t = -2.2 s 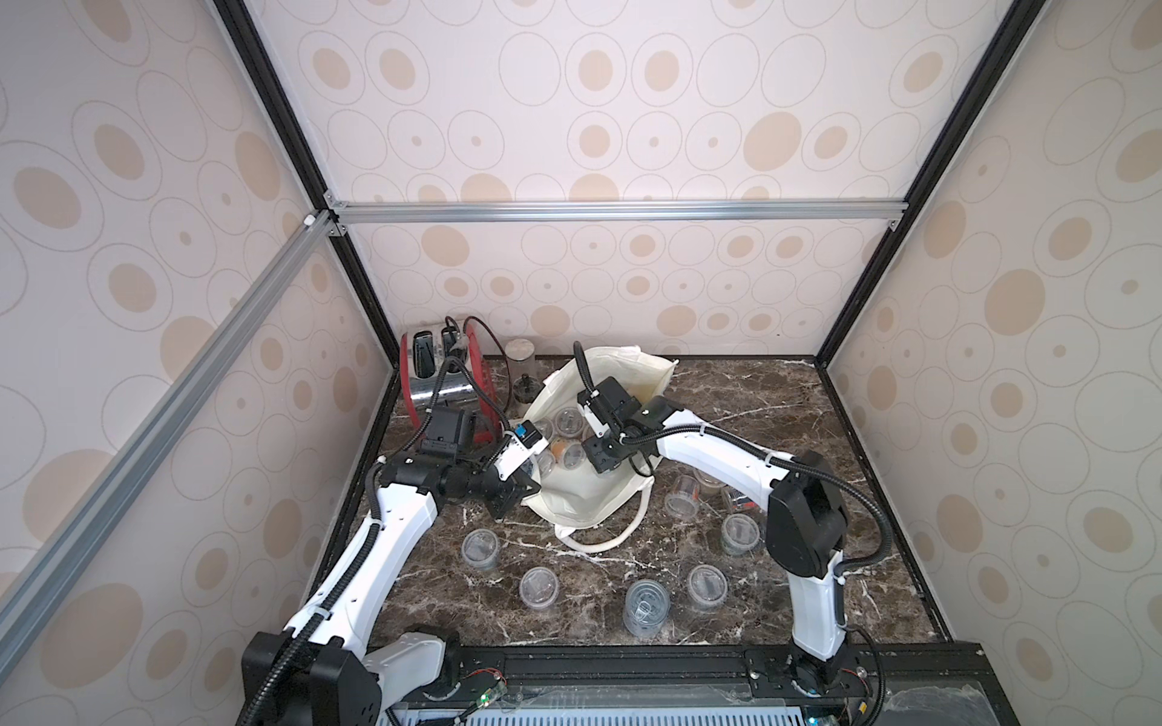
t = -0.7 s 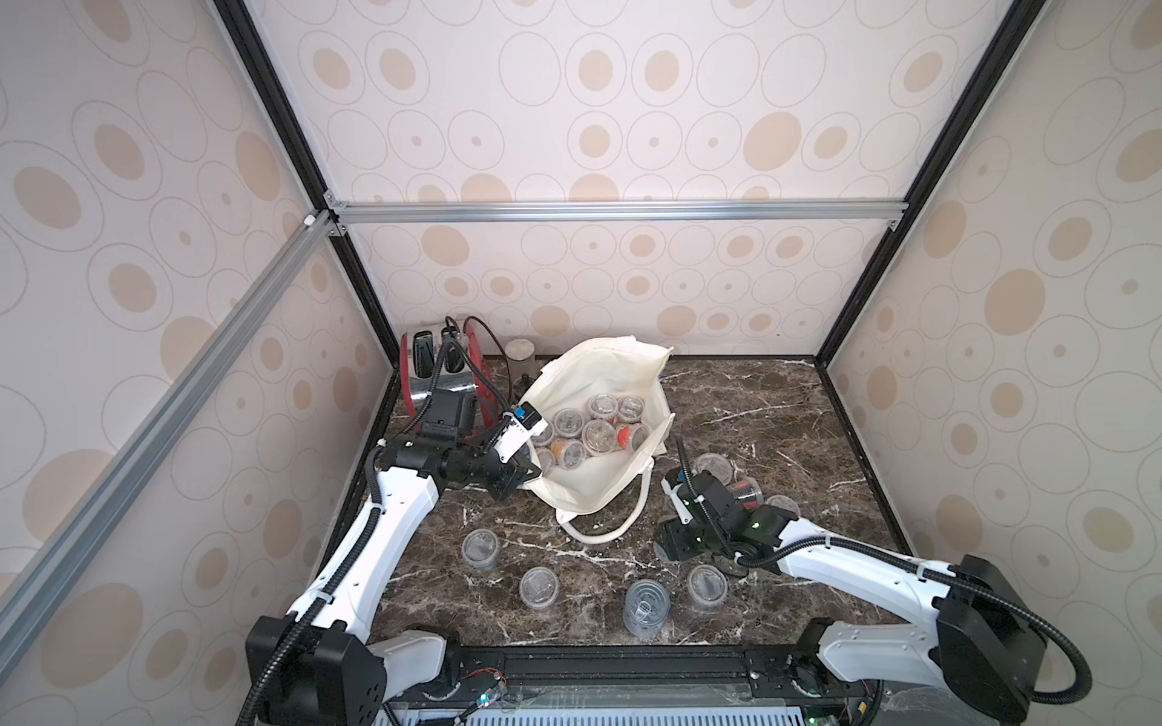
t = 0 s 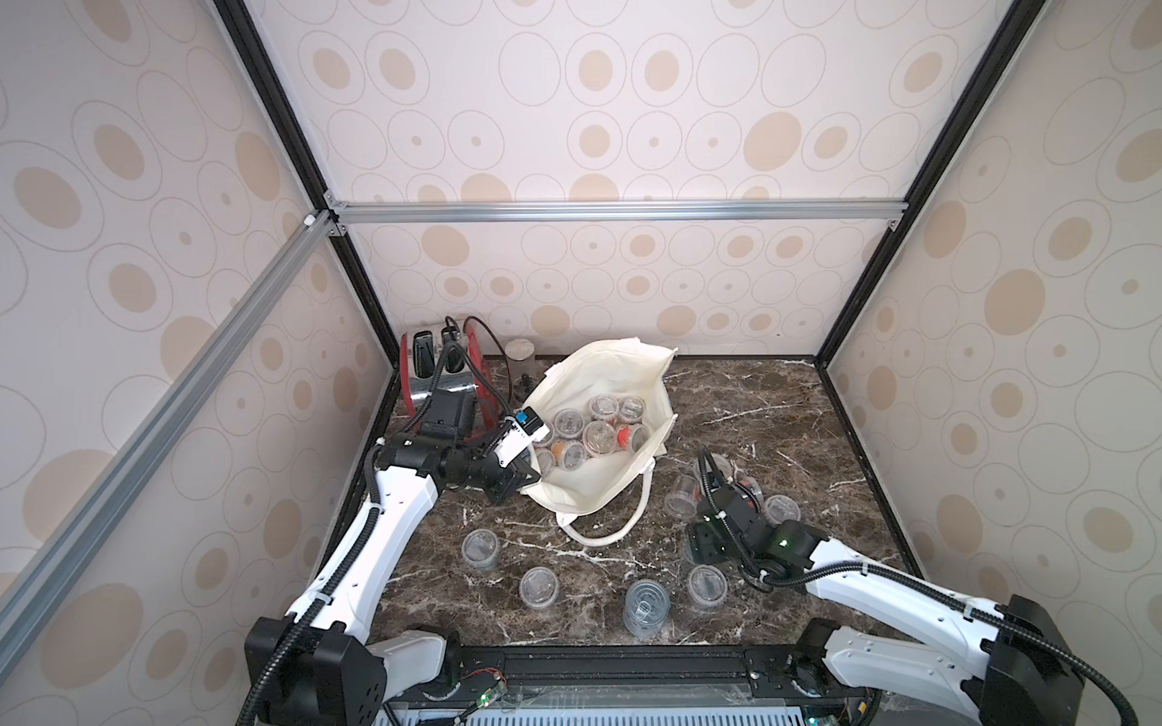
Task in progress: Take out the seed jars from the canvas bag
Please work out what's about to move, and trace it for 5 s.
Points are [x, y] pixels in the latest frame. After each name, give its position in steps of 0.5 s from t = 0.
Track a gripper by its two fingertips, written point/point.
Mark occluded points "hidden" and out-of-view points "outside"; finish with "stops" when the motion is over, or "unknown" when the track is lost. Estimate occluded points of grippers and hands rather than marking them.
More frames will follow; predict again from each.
wide clear jar with reddish contents: [599, 437] [601, 441] hidden hidden hidden [588, 445] [586, 445] [591, 443] [596, 441] [580, 480] [576, 575]
clear jar with dark seeds: [603, 408] [606, 412] hidden hidden hidden hidden hidden hidden hidden hidden [603, 439]
robot's left gripper: [537, 476]/[538, 477] [535, 488]/[536, 490] [535, 504]/[536, 506] [539, 514]/[539, 515] [542, 511]/[543, 513] [542, 511]/[542, 513] [542, 510]/[542, 512] [542, 498]/[543, 500] [542, 479]/[543, 481] [540, 455]/[541, 456] [541, 443]/[542, 444]
robot's right gripper: [691, 532]/[726, 525] [617, 469]/[648, 449] [570, 485]/[607, 475] [581, 460]/[620, 453] [586, 452]/[624, 439] [577, 446]/[611, 437] [576, 448]/[608, 441] [586, 453]/[619, 449] [581, 436]/[614, 434] [573, 471]/[604, 456] [558, 585]/[583, 551]

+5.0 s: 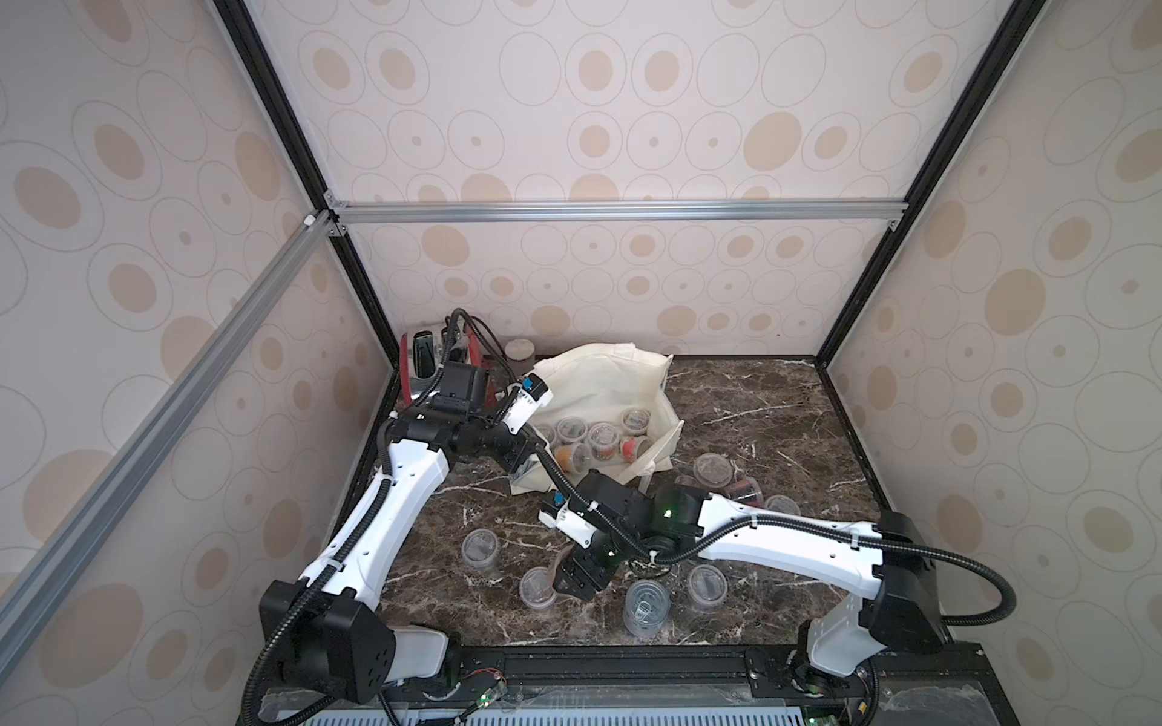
cream canvas bag: [597, 423] [597, 424] [597, 428] [597, 438] [603, 456] stops
wide clear jar with reddish contents: [576, 575] [592, 594] stops
robot's left gripper: [541, 443]/[542, 444] [541, 442]/[542, 443] [540, 448]/[541, 449] [542, 472]/[543, 473] [546, 492]/[547, 494] stops
robot's right gripper: [558, 585]/[583, 551] [581, 611]/[602, 575] [577, 603]/[601, 560] [565, 513]/[603, 478] [563, 481]/[604, 472] [557, 471]/[596, 473] [545, 473]/[581, 469] [548, 465]/[583, 461] [544, 470]/[572, 464] [556, 451]/[584, 447] [557, 475]/[592, 470]

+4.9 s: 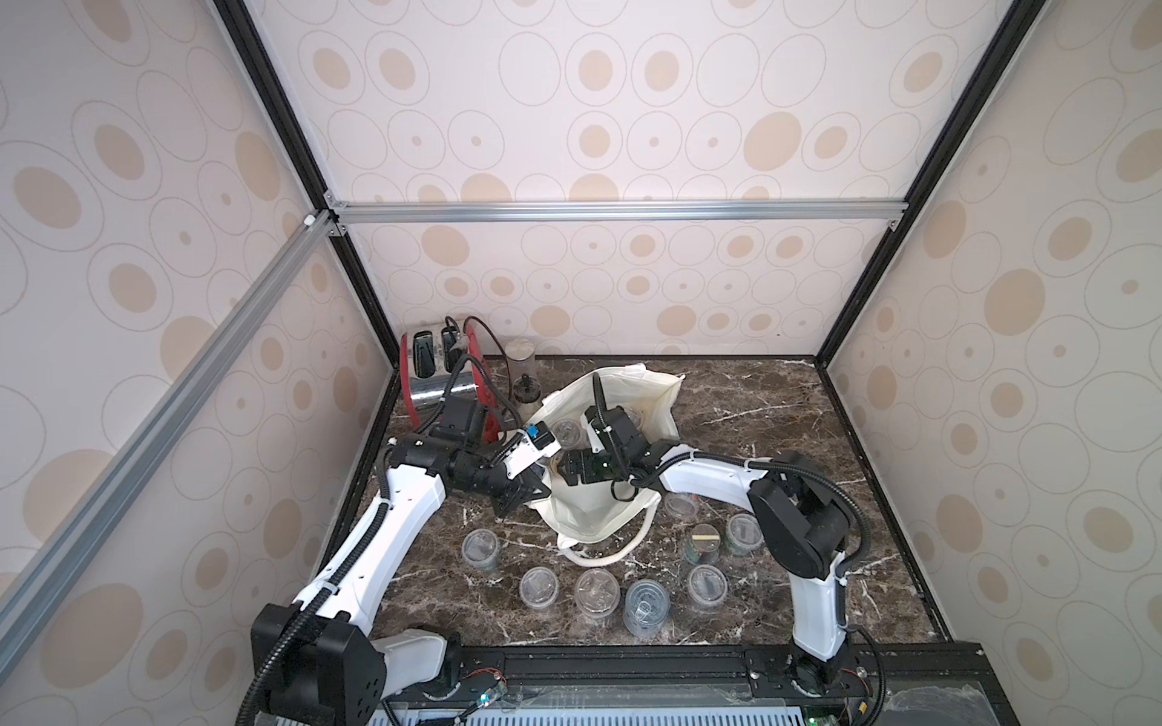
seed jar with orange label: [563, 466] [559, 469] [555, 466] [555, 466] [561, 461] [585, 463] [634, 493] [678, 548] stops
robot's right gripper: [558, 469]/[592, 464] [542, 474]/[573, 468] [539, 469]/[570, 463] [541, 467]/[567, 462] [551, 458]/[576, 456] [574, 459]/[600, 457] [635, 490]/[662, 483] [662, 546]/[693, 538] [653, 556]/[690, 542] [630, 507]/[665, 487] [563, 479]/[603, 469]

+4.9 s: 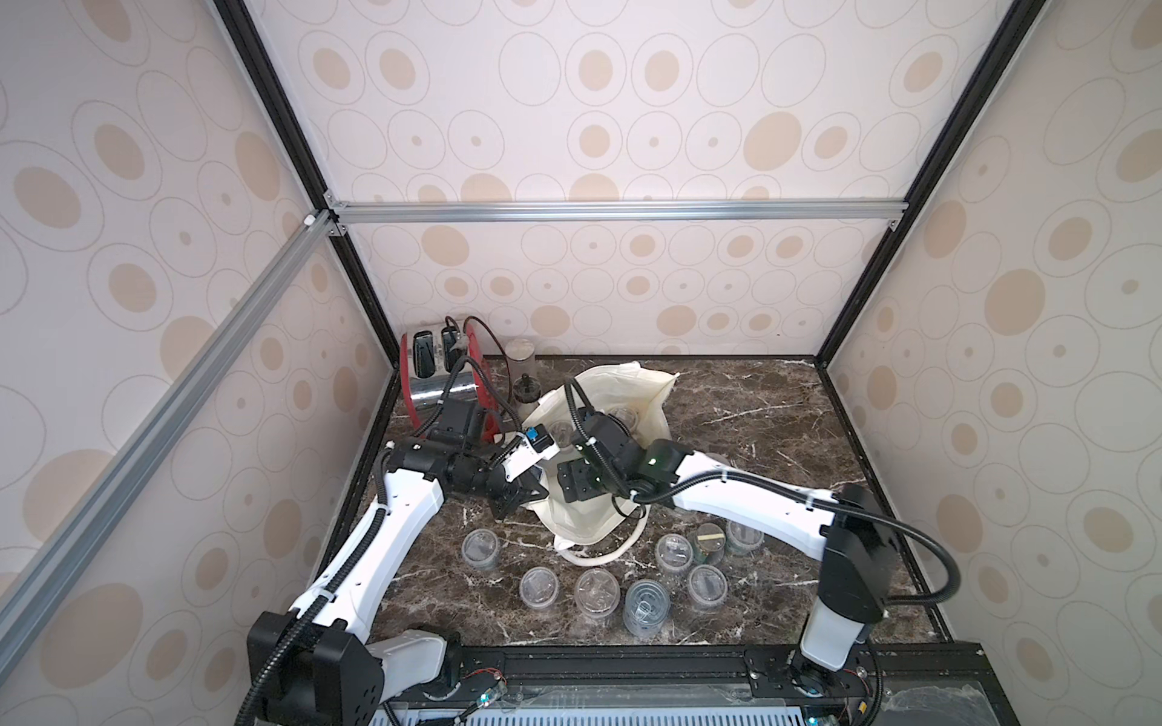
seed jar with red label: hidden hidden hidden hidden hidden hidden [610, 456] [614, 458] [665, 503] [727, 557] [748, 578]
robot's right gripper: [560, 478]/[599, 467] [599, 457]/[642, 451] [590, 472]/[630, 463] [570, 478]/[606, 463] [604, 468]/[644, 449] [604, 465]/[641, 453] [608, 463]/[638, 453] [603, 460]/[634, 452] [639, 475]/[670, 472] [723, 565]/[761, 574] [721, 573]/[758, 589]

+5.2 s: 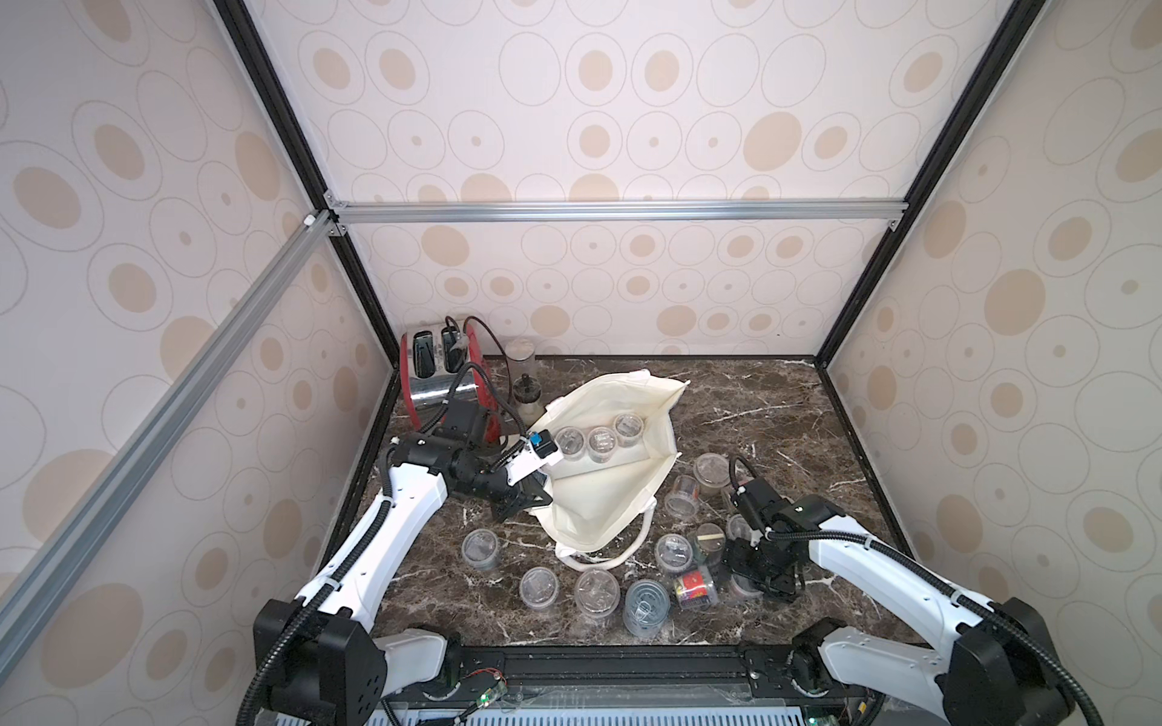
clear jar with dark seeds: [601, 441] hidden hidden hidden hidden hidden hidden hidden hidden hidden [648, 439]
seed jar with purple label: [570, 443] [570, 444] [570, 444] [570, 445] [571, 448] [576, 452] [583, 455] [587, 461] stops
robot's right gripper: [722, 578]/[764, 596] [722, 527]/[765, 540] [585, 487]/[625, 475] [573, 459]/[616, 470] [585, 439]/[621, 461] [594, 431]/[627, 454] [596, 431]/[627, 453] [600, 429]/[633, 454] [605, 442]/[631, 460] [599, 442]/[625, 455] [615, 423]/[641, 438]

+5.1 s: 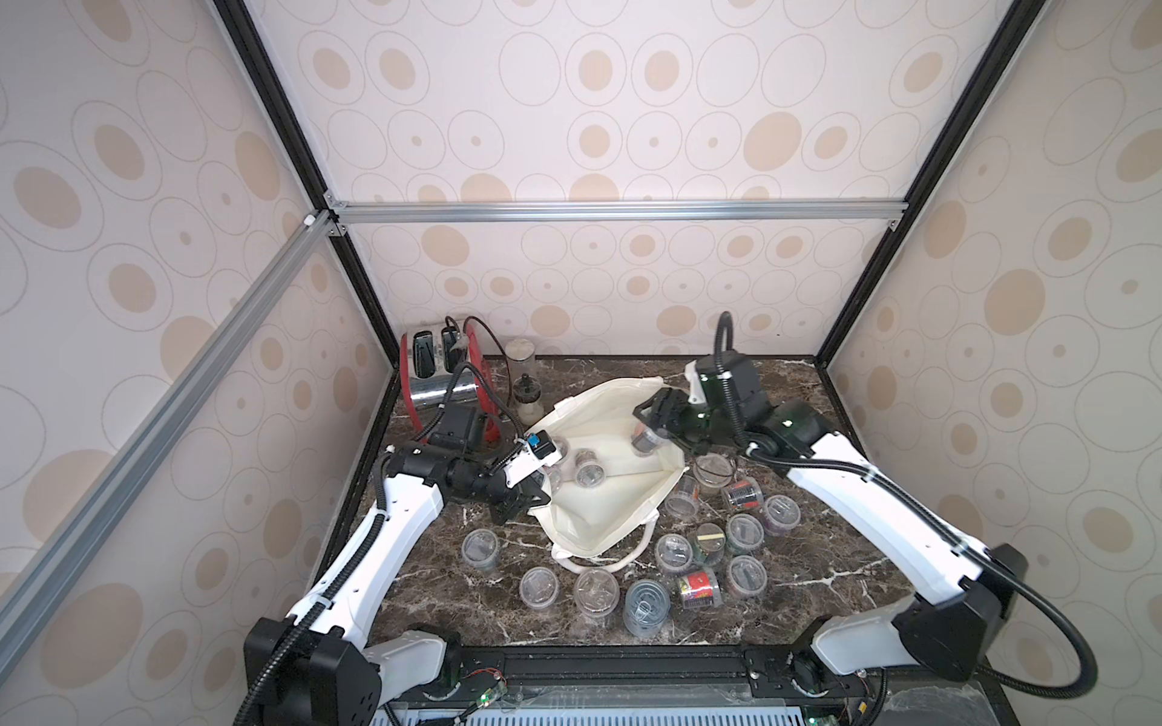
clear jar with dark seeds: [648, 439] [765, 444] [760, 455] [753, 460] [755, 461] hidden [755, 461] [755, 461] hidden hidden hidden
robot's right gripper: [635, 412]/[660, 430] [766, 415]/[790, 440] [748, 444]/[773, 463] [741, 444]/[768, 464] [752, 427]/[788, 444] [642, 447]/[677, 419] [601, 485]/[640, 461] [610, 435]/[651, 433] [616, 439]/[644, 439] [602, 440]/[626, 439] [590, 444]/[615, 441]

